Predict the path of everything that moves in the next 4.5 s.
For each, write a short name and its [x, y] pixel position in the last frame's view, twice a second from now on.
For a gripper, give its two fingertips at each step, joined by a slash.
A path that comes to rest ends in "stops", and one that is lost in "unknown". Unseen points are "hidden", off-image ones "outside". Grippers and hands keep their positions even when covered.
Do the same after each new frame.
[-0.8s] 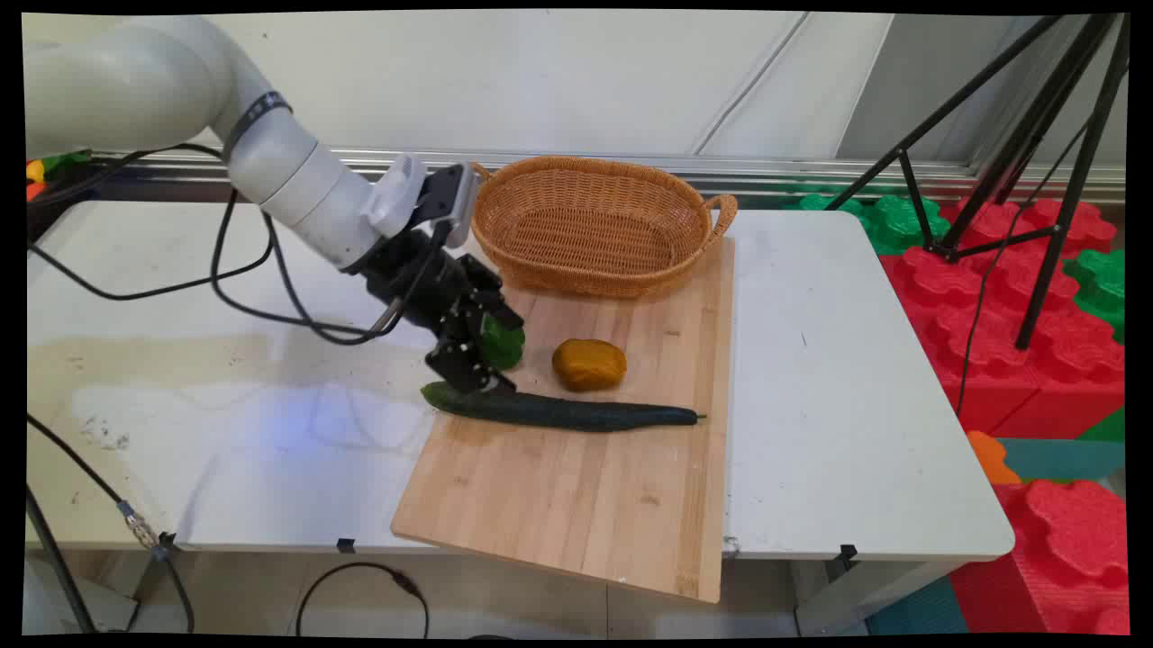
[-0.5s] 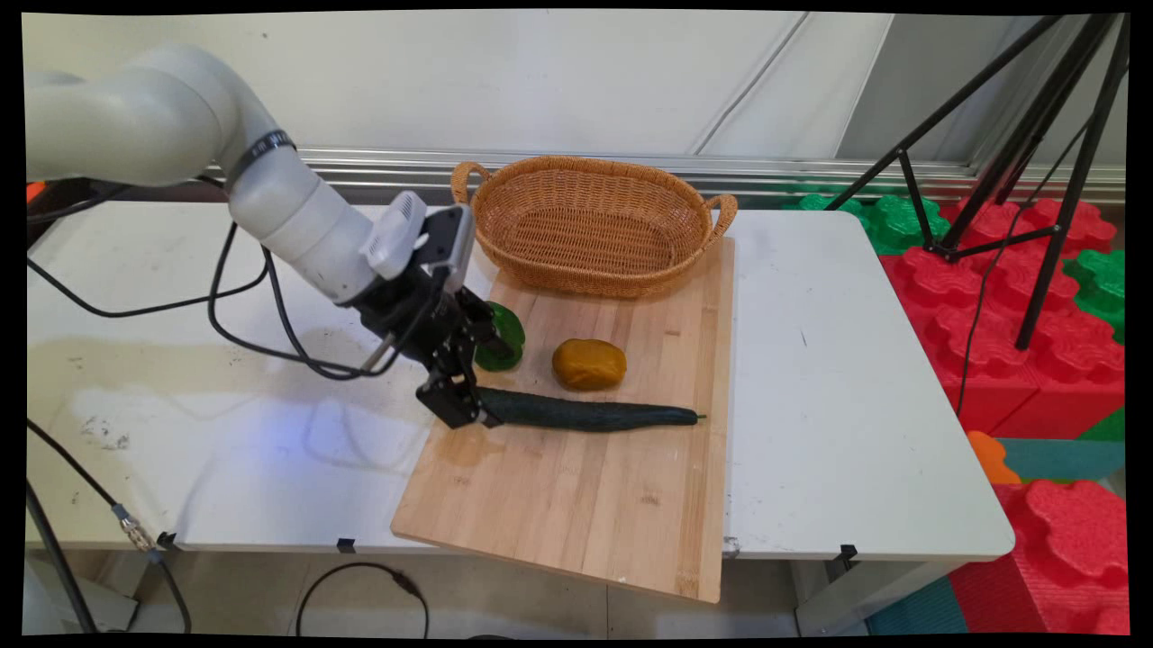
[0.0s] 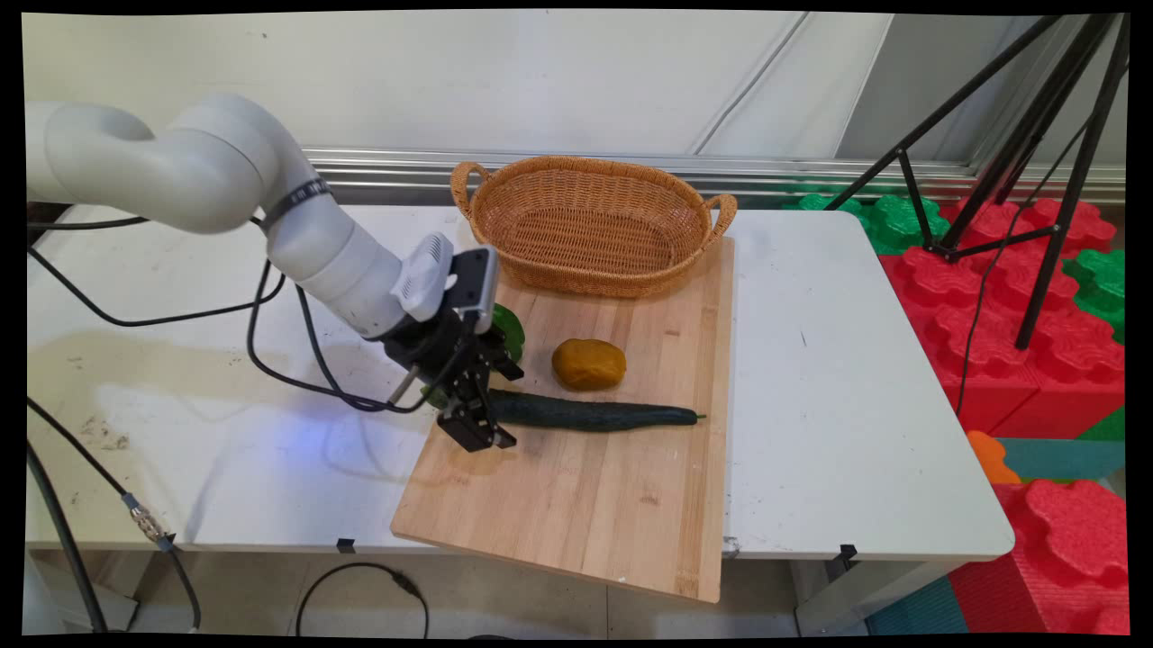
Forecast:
long dark green cucumber: [560, 410] [560, 410] [559, 408] [557, 406] [549, 377] [546, 317] [548, 230] [559, 167] [580, 173] [592, 200]
black robot gripper: [510, 443]/[519, 374] [523, 444]/[531, 381] [527, 435]/[532, 386] [529, 425]/[533, 391] [518, 397]/[521, 366] [509, 338]/[511, 307] [511, 254]/[509, 221] [530, 192]/[528, 161] [553, 194]/[550, 166] [568, 218]/[566, 193]

